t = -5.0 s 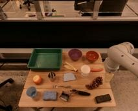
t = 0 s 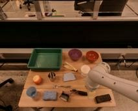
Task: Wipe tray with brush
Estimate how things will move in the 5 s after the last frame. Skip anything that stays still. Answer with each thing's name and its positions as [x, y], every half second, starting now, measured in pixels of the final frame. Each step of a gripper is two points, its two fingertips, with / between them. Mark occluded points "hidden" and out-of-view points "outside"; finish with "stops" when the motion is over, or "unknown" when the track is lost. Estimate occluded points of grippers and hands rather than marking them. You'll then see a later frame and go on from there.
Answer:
robot's right gripper: [89, 97]/[83, 81] [86, 99]/[80, 82] [84, 99]/[78, 83] [84, 99]/[78, 83] [83, 97]/[77, 84] [82, 98]/[77, 84] [82, 98]/[76, 84] [81, 98]/[75, 83] [80, 98]/[73, 83] [79, 98]/[73, 85] [77, 95]/[74, 88]

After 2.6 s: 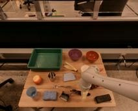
black-handled brush: [74, 94] [74, 94] [74, 94] [74, 94] [74, 94] [74, 95] [75, 94] [75, 94] [75, 93] [75, 91] [72, 88]
robot's right gripper: [82, 97]/[76, 84] [82, 98]/[76, 84] [81, 97]/[75, 83] [79, 98]/[73, 84] [78, 98]/[72, 85] [76, 94]/[74, 89] [76, 91]/[76, 90] [77, 91]/[77, 90] [78, 90]/[78, 89] [78, 88]/[78, 87] [75, 84]/[75, 83]

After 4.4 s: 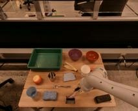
black-handled brush: [75, 92] [74, 89] [66, 84] [63, 78] [60, 71] [58, 64] [55, 58] [54, 58] [52, 58] [51, 58] [49, 58]
robot's right gripper: [78, 88]/[78, 87] [76, 85]/[76, 84] [68, 80]/[67, 79] [59, 74]/[59, 74] [53, 68]/[53, 67] [53, 62]/[52, 61] [57, 54]/[57, 53] [54, 55]/[53, 55] [51, 55]/[50, 55] [48, 55]/[48, 54] [47, 55]/[47, 54]

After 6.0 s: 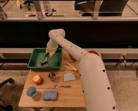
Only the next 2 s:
black-handled brush: [46, 58] [47, 58] [46, 56] [47, 55] [47, 54]
robot's right gripper: [49, 56]/[46, 53] [49, 54]/[47, 53] [47, 52]/[46, 51] [49, 51]/[48, 51] [47, 52]/[46, 51]

